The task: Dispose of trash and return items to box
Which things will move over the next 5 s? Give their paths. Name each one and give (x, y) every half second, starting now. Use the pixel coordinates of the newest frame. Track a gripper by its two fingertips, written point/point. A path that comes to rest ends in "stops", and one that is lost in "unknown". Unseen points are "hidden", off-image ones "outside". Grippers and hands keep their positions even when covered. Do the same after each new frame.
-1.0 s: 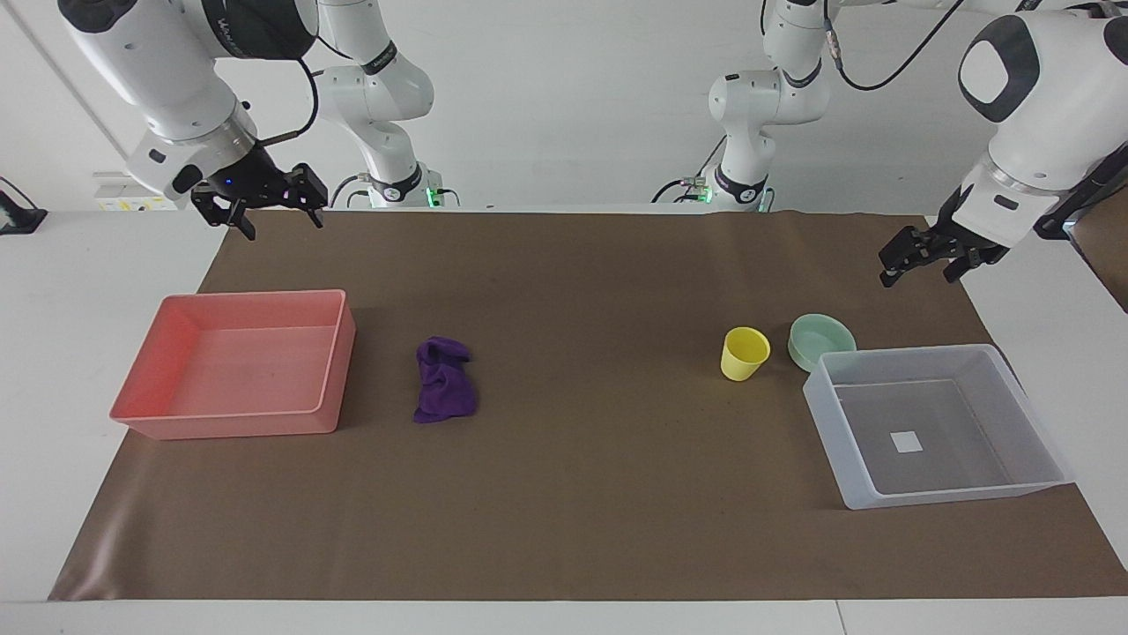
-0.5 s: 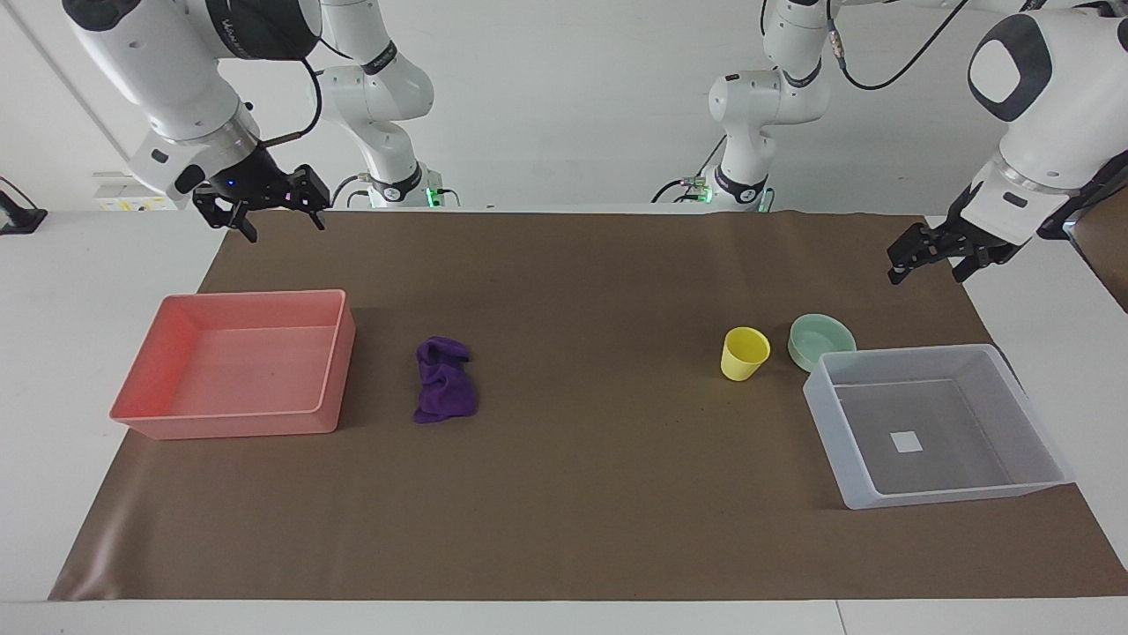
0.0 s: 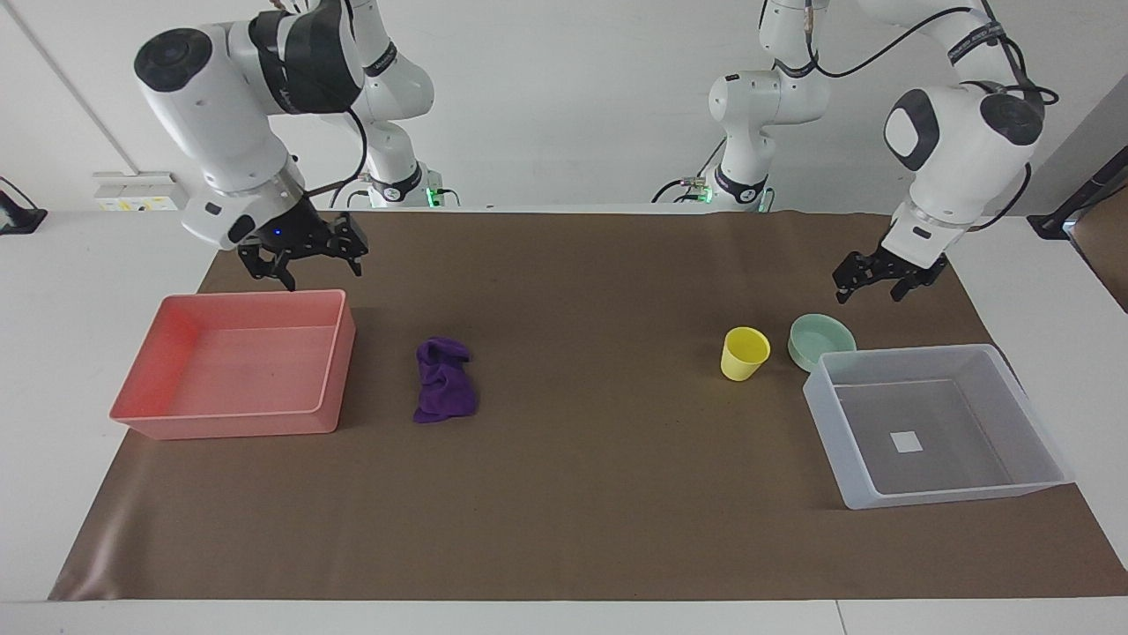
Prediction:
purple cloth: (444, 381) (444, 381) (445, 382) (444, 385) (420, 375) (364, 350) (307, 340) (291, 344) (306, 359) stops
light green bowl: (821, 342) (821, 342) (820, 343) (823, 327) (846, 329) (886, 401) (899, 436) stops
robot's left gripper: (844, 300)/(895, 297) (828, 331)/(873, 326) (831, 361)/(864, 355) (842, 348)/(846, 347) (881, 288)/(883, 288) (945, 394)/(947, 394) (917, 435)/(926, 432) (876, 378)/(921, 368) (753, 341)/(797, 331) (747, 347)/(783, 337) (764, 349)/(766, 348)
robot's right gripper: (294, 285)/(354, 272) (378, 358)/(431, 342) (423, 380)/(468, 366) (433, 382)/(454, 375) (421, 376)/(429, 374) (377, 338)/(386, 336) (266, 334)/(276, 332) (284, 340)/(291, 339) (270, 341)/(313, 333) (316, 341)/(371, 330) (329, 303)/(386, 292)

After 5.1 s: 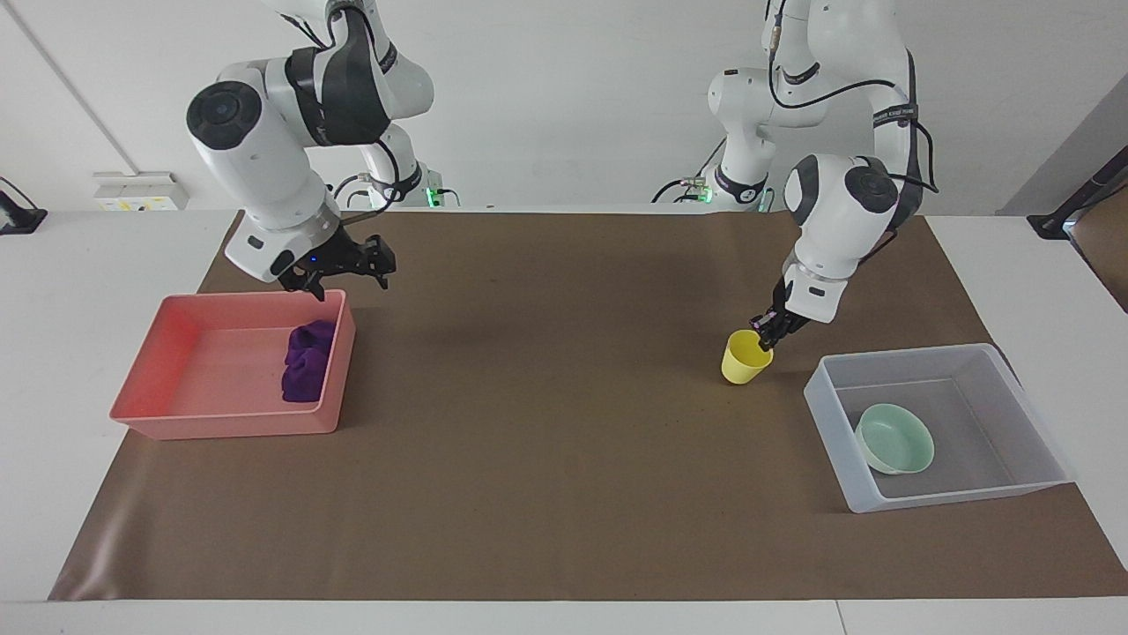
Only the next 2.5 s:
yellow cup: (745, 356) (827, 356) (903, 399) (903, 435) stops
robot's left gripper: (765, 349)/(766, 348) (846, 330)/(847, 330) (937, 399)/(938, 399) (918, 424)/(926, 418) (874, 377)/(913, 357) (874, 262)/(926, 255)
robot's right gripper: (323, 295)/(381, 285) (276, 240)/(337, 232) (268, 232)/(329, 226) stops

